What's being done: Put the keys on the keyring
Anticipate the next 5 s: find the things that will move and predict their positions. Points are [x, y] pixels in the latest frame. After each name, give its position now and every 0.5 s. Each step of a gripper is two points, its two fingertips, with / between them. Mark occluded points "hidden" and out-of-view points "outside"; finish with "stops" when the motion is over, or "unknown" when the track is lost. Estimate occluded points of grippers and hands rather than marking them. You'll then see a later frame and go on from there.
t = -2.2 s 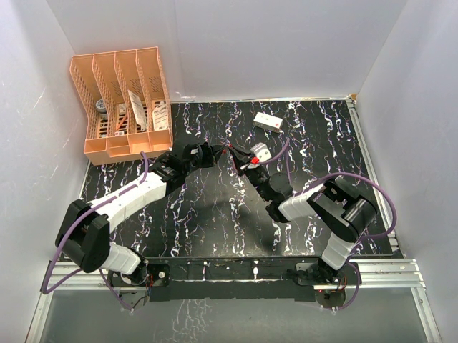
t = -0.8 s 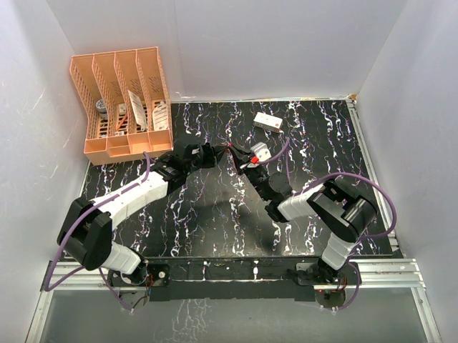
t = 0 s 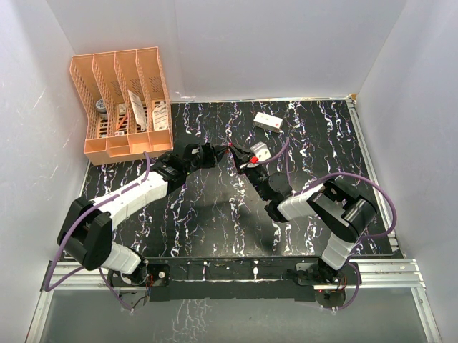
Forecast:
robot's left gripper: [227, 147]/[227, 146] [227, 151]/[227, 148] [218, 154]/[217, 151] [216, 146]/[215, 141] [223, 144]/[222, 140] [220, 154]/[219, 146] [201, 143]/[204, 138] [220, 144]/[222, 146] [224, 149]/[227, 152] [223, 149]/[227, 154] [221, 145]/[226, 150]

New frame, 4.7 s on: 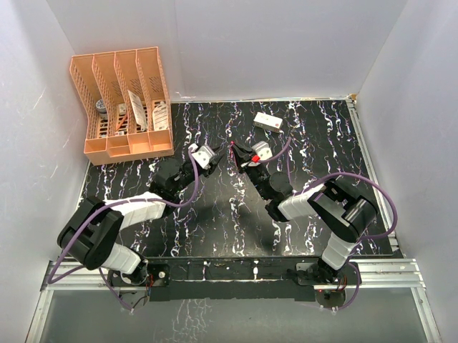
keyring with pink strap: [233, 149] [233, 149] [233, 149] [233, 149] [235, 148] [238, 145] [233, 131] [237, 136] [237, 147] [238, 153] [237, 156]
small red key: [232, 152] [232, 152] [232, 152] [232, 153] [234, 152] [232, 148] [228, 134] [233, 135] [234, 146] [236, 152] [236, 157]
robot's left gripper: [221, 148]/[225, 152] [224, 147]/[228, 152] [227, 147]/[230, 151] [229, 147]/[229, 148] [229, 143]/[229, 144] [228, 142]/[228, 142] [225, 121]/[225, 122] [230, 125]/[231, 125] [232, 139]/[232, 139] [233, 144]/[233, 144] [235, 149]/[235, 149]
robot's right gripper: [232, 143]/[233, 142] [232, 143]/[233, 142] [232, 143]/[233, 142] [232, 143]/[233, 142] [233, 142]/[234, 141] [232, 140]/[239, 137] [240, 134]/[248, 129] [237, 153]/[244, 148] [235, 162]/[242, 158] [233, 169]/[239, 165] [231, 165]/[235, 162]

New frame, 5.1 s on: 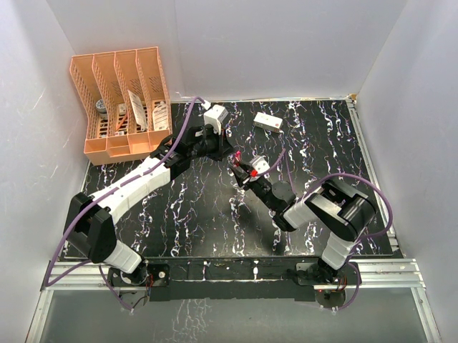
keyring with pink strap: [237, 156] [236, 156] [239, 155] [243, 142] [237, 154] [231, 164] [238, 162] [240, 160] [235, 156] [230, 157] [230, 153]
robot's left gripper: [235, 150]/[235, 150] [234, 151]/[235, 151] [233, 153]/[233, 153] [233, 157]/[233, 157] [237, 162]/[237, 162] [236, 163]/[237, 163] [238, 161]/[238, 161] [237, 156]/[237, 156] [233, 152]/[234, 152] [232, 152]/[232, 153] [231, 148]/[231, 148]
robot's right gripper: [230, 165]/[236, 161] [231, 160]/[233, 159] [233, 158]/[235, 157] [238, 154]/[239, 153] [241, 153]/[242, 152] [240, 153]/[242, 152] [243, 153]/[244, 152] [244, 154]/[245, 153] [240, 152]/[246, 149] [238, 154]/[245, 149] [240, 153]/[250, 148]

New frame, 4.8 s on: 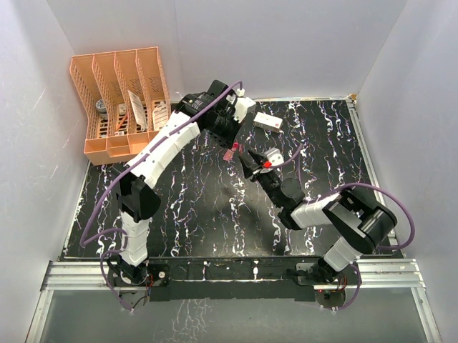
keyring with pink strap: [230, 152] [229, 156] [228, 160] [230, 157] [230, 161] [229, 162] [226, 161] [231, 151] [235, 140] [235, 136] [237, 134]
small red key: [240, 149] [239, 153] [238, 157] [237, 155] [236, 156] [235, 157] [236, 158] [239, 154] [243, 149] [247, 147] [247, 144]
robot's left gripper: [232, 148]/[232, 148] [231, 150]/[231, 150] [230, 154]/[230, 155] [231, 152]/[231, 152] [231, 157]/[231, 157] [231, 158]/[231, 158] [231, 157]/[231, 157] [220, 141]/[230, 151] [217, 137]/[232, 146] [223, 128]/[233, 133] [233, 133]/[238, 136]
robot's right gripper: [240, 154]/[248, 150] [240, 149]/[252, 143] [247, 150]/[260, 140] [237, 156]/[245, 144] [234, 155]/[241, 146] [233, 154]/[239, 146] [234, 153]/[234, 151] [237, 147]/[237, 146] [242, 138]/[243, 137] [244, 135]/[245, 134] [246, 132]/[247, 132]

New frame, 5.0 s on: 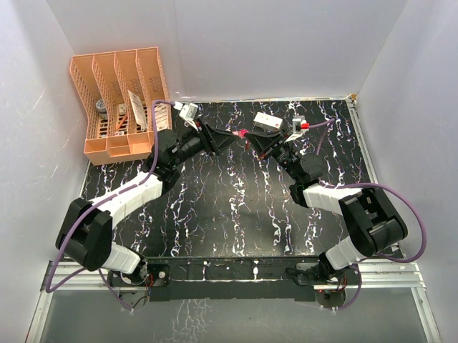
keyring with pink strap: [237, 134] [237, 133] [237, 131] [237, 131] [238, 132] [238, 132] [238, 134] [240, 143] [242, 141] stops
robot's left gripper: [233, 133]/[238, 136] [235, 135]/[240, 137] [238, 135]/[242, 137] [239, 132]/[243, 134] [241, 131]/[244, 132] [242, 132]/[244, 133] [242, 135]/[242, 135] [242, 137]/[242, 137] [242, 125]/[242, 125] [241, 136]/[242, 136] [243, 139]/[243, 139]
robot's right gripper: [246, 132]/[247, 132] [246, 132]/[247, 131] [246, 132]/[246, 131] [245, 133]/[245, 133] [244, 134]/[245, 133] [244, 133]/[245, 133] [244, 133]/[245, 133] [243, 134]/[248, 131] [250, 139]/[259, 133] [242, 151]/[252, 144] [239, 151]/[249, 145]

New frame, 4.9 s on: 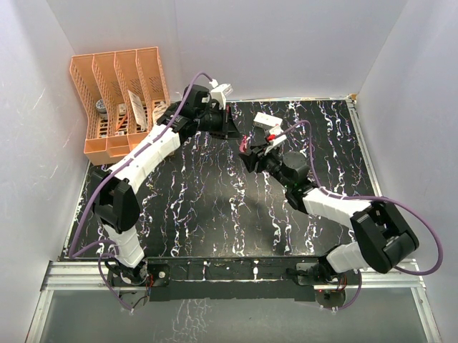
keyring with pink strap: [243, 144] [244, 146] [243, 148] [237, 158] [233, 161] [231, 160] [227, 160] [226, 159] [227, 158] stops
small red key: [247, 141] [248, 143] [246, 147] [244, 154] [241, 155] [238, 153] stops
robot's left gripper: [242, 137]/[242, 137] [244, 142]/[244, 142] [240, 150]/[240, 150] [240, 161]/[240, 161] [241, 166]/[241, 166] [235, 158]/[236, 158] [231, 152]/[231, 152] [231, 157]/[231, 157] [233, 157]/[233, 157] [232, 161]/[232, 161] [233, 161]/[233, 161]
robot's right gripper: [240, 152]/[250, 147] [241, 147]/[246, 145] [245, 149]/[247, 148] [244, 155]/[246, 153] [244, 156]/[251, 150] [254, 142]/[267, 137] [247, 145]/[259, 138] [237, 156]/[246, 148] [236, 160]/[242, 154] [236, 157]/[243, 152] [236, 156]/[241, 152]

